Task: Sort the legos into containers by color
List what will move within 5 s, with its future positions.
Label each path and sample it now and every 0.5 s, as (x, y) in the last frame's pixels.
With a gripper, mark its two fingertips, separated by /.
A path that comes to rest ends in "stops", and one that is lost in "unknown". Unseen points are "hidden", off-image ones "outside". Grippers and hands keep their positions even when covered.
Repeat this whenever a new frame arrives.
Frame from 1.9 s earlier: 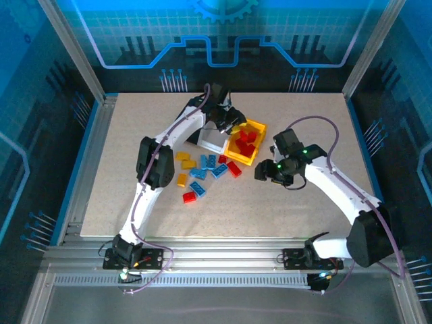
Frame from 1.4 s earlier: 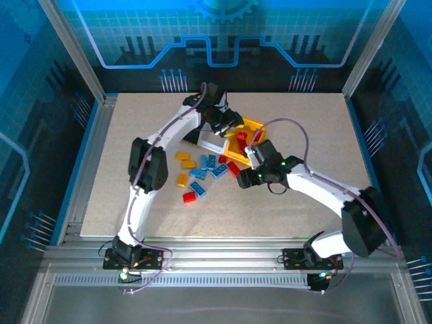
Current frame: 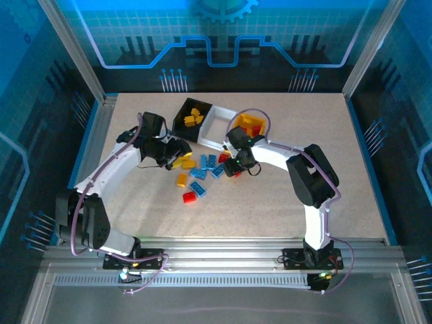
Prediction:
red lego brick: (234, 169) (239, 175) (245, 157) (247, 141) (247, 141) (248, 142) hidden hidden hidden hidden hidden
yellow lego brick: (182, 180) (182, 180) (182, 180) (182, 180) (182, 180) (182, 180) (178, 172) (173, 158) (178, 141) (186, 124) (194, 124)
robot's left gripper: (181, 162)/(190, 154) (182, 163)/(190, 155) (181, 166)/(190, 158) (174, 172)/(185, 164) (173, 186)/(187, 180) (176, 181)/(188, 178) (178, 183)/(184, 182) (170, 168)/(176, 166) (176, 136)/(182, 134) (183, 124)/(189, 121) (185, 124)/(195, 117)
robot's right gripper: (229, 172)/(240, 167) (233, 171)/(239, 168) (238, 165)/(245, 163) (243, 131)/(249, 132) (239, 136)/(251, 136) (238, 143)/(251, 143) (234, 151)/(247, 150) (217, 171)/(231, 165) (213, 177)/(230, 172) (223, 183)/(240, 178) (226, 182)/(244, 180)

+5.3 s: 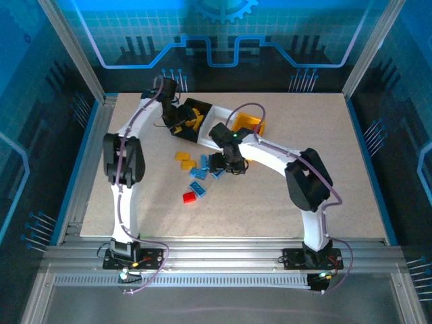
blue lego brick: (219, 171) (225, 173) (232, 176) (232, 176) (229, 162) (225, 150) (221, 141) (217, 136) (213, 134) (213, 134) hidden
blue lego brick: (204, 162) (203, 162) (203, 162) (203, 162) (203, 162) (203, 162) (203, 162) (203, 162) (202, 162) (199, 159) (190, 150)
robot's left gripper: (181, 129)/(193, 121) (168, 149)/(182, 140) (167, 152)/(181, 144) (166, 159)/(180, 150) (167, 167)/(181, 158) (173, 177)/(189, 170) (177, 164)/(192, 157) (195, 158)/(208, 154) (198, 161)/(206, 159) (199, 162)/(204, 161) (189, 150)/(193, 148)
robot's right gripper: (216, 171)/(234, 172) (215, 167)/(231, 169) (230, 180)/(246, 180) (226, 179)/(238, 176) (230, 175)/(236, 173) (217, 125)/(223, 124) (218, 125)/(229, 126) (225, 134)/(239, 136) (230, 145)/(244, 145) (227, 151)/(240, 151) (215, 163)/(229, 161)

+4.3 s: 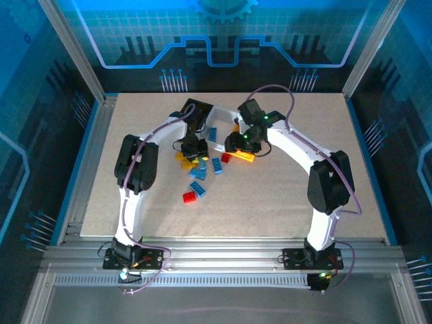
blue lego brick: (202, 163) (194, 154) (185, 145) (179, 136) (194, 132) (210, 128) (220, 126) (222, 125) stops
blue lego brick: (217, 165) (217, 166) (218, 166) (218, 167) (225, 172) (232, 177) (231, 168) (219, 131) (216, 121) (217, 125) (217, 127)
robot's left gripper: (199, 162)/(205, 160) (195, 163)/(200, 161) (180, 144)/(184, 142) (175, 133)/(179, 131) (180, 125)/(184, 122) (209, 124)/(213, 122) (209, 127)/(219, 120) (174, 137)/(187, 129) (160, 177)/(176, 167) (164, 181)/(180, 170) (168, 188)/(189, 180)
robot's right gripper: (228, 150)/(242, 150) (223, 154)/(236, 154) (213, 168)/(227, 165) (213, 170)/(225, 167) (221, 175)/(227, 173) (232, 187)/(239, 185) (234, 178)/(241, 177) (218, 135)/(224, 135) (214, 116)/(221, 116) (214, 121)/(221, 122) (210, 124)/(221, 125)

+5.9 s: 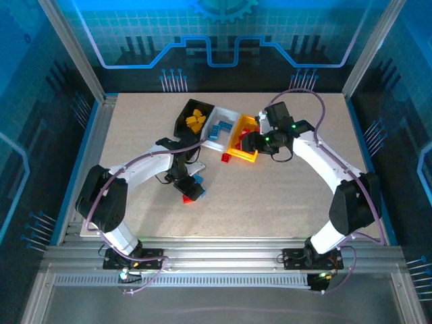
red lego brick: (189, 197) (189, 197) (189, 198) (186, 199) (198, 177) (226, 149) (250, 131) stops
robot's left gripper: (179, 185)/(194, 197) (180, 191)/(192, 202) (184, 193)/(193, 202) (186, 196)/(191, 201) (189, 173)/(195, 173) (238, 136)/(243, 133) (249, 130)/(255, 126) (248, 132)/(257, 125) (246, 131)/(257, 124) (203, 153)/(223, 150) (177, 169)/(197, 166)
robot's right gripper: (244, 147)/(255, 148) (244, 146)/(256, 147) (244, 146)/(255, 148) (243, 145)/(255, 147) (250, 149)/(262, 152) (266, 157)/(278, 161) (273, 168)/(285, 173) (275, 174)/(287, 179) (266, 172)/(279, 177) (230, 172)/(246, 172) (218, 165)/(235, 167)

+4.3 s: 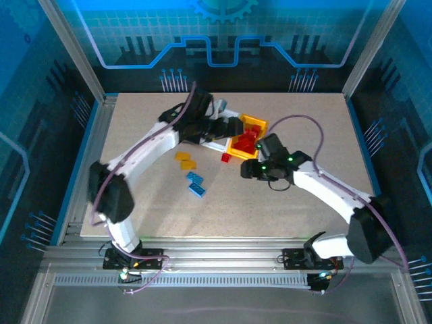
robot's left gripper: (224, 136)/(242, 131) (182, 170)/(203, 166) (173, 174)/(194, 171) (169, 173)/(191, 170) (168, 173)/(190, 170) (168, 173)/(189, 170) (169, 177)/(190, 171) (171, 174)/(191, 168) (165, 175)/(185, 171) (160, 182)/(180, 176) (154, 184)/(175, 175)
robot's right gripper: (244, 171)/(259, 173) (221, 169)/(239, 169) (219, 163)/(235, 166) (220, 162)/(234, 165) (219, 157)/(232, 160) (223, 156)/(230, 157) (226, 165)/(234, 166) (242, 140)/(250, 141) (245, 127)/(252, 128) (242, 129)/(253, 130) (226, 128)/(238, 128)

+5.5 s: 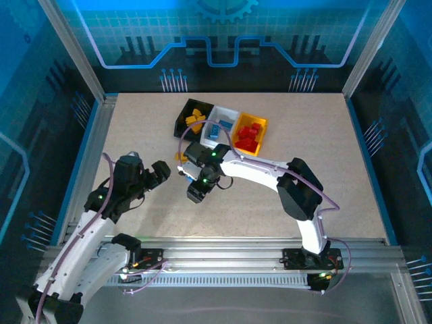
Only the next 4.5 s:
blue lego brick: hidden hidden hidden hidden (208, 168) (219, 129) (223, 130) (224, 135) stops
robot's right gripper: (194, 198)/(202, 188) (199, 199)/(207, 189) (197, 197)/(206, 188) (202, 195)/(206, 190) (209, 175)/(215, 171) (215, 127)/(221, 127) (217, 128)/(225, 130) (212, 135)/(224, 132) (196, 180)/(200, 167) (193, 179)/(197, 166)

